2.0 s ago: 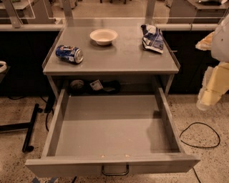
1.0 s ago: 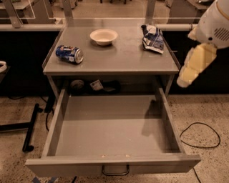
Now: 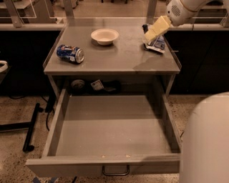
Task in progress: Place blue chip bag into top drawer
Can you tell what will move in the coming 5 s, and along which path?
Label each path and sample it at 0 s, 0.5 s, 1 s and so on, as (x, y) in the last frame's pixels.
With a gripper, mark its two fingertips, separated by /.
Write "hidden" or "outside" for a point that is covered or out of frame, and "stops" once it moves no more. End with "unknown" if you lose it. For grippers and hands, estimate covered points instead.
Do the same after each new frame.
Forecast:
blue chip bag: (153, 39) (153, 39) (153, 39) (153, 39) (153, 39) (153, 39) (153, 39) (151, 38) (149, 37) (150, 34) (157, 31)
robot gripper with yellow fingers: (145, 41)/(175, 22) (144, 24)/(182, 21) (141, 21)/(181, 26) (142, 21)/(181, 28) (141, 20)/(177, 32) (140, 23)/(175, 37) (139, 27)/(171, 41) (138, 33)/(163, 42) (140, 35)/(156, 40) (145, 34)/(155, 38) (152, 31)/(161, 34)

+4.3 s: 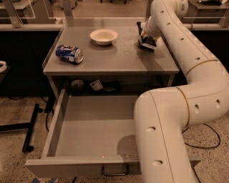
blue chip bag: (147, 35) (155, 32) (162, 29) (168, 31) (170, 44) (173, 57) (172, 65) (169, 68) (160, 76) (146, 87) (128, 94)
robot gripper with yellow fingers: (142, 35)/(153, 39) (150, 32)/(159, 35) (158, 29)/(165, 31) (164, 31)/(170, 32) (168, 45)/(173, 45) (172, 59)/(176, 57) (172, 66)/(176, 64) (169, 70)/(173, 67) (160, 79)/(165, 76) (146, 89)/(151, 86) (129, 96)/(133, 93)

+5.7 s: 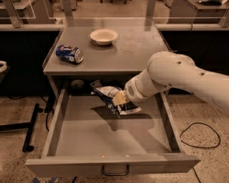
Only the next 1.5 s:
blue chip bag: (116, 100) (111, 104) (115, 113) (119, 122)
robot gripper with yellow fingers: (113, 102)/(118, 100) (109, 105)/(114, 103) (109, 107)/(120, 105) (110, 108)/(125, 106)

